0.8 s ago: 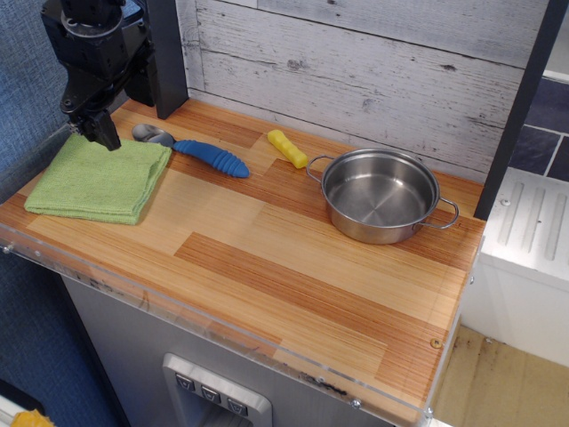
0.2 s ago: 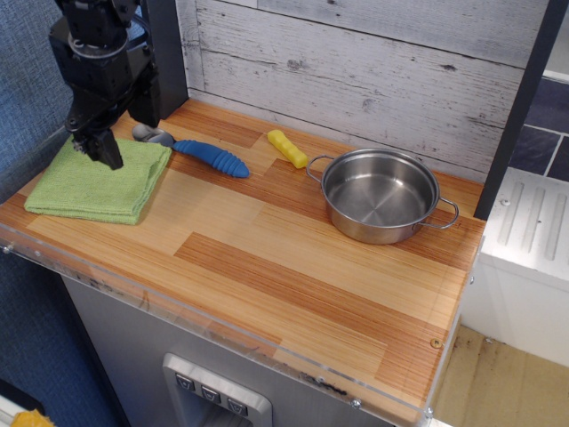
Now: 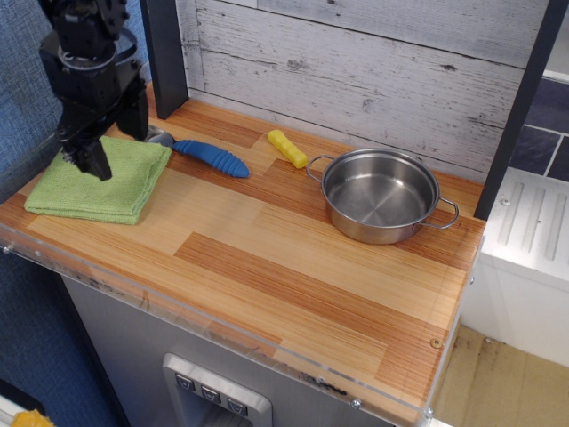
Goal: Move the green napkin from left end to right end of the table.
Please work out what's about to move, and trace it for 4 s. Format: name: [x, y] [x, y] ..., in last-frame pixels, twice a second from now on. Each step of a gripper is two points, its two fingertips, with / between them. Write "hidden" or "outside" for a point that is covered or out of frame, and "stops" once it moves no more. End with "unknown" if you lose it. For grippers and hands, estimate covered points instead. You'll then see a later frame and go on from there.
green napkin: [100, 180] [100, 180] [100, 179] [102, 181] [163, 205] [248, 234] [294, 258] [307, 267] [303, 266]
steel pot: [380, 196] [380, 196] [380, 196] [380, 196] [380, 196] [385, 196] [412, 203] [425, 207] [425, 207]
black robot gripper: [105, 179]/[140, 139] [96, 189]/[130, 152] [96, 198]/[129, 163] [99, 207]/[131, 171] [160, 231]/[191, 194] [246, 262]/[278, 223] [296, 288]/[331, 248] [304, 274]/[341, 232] [291, 234]/[330, 189]

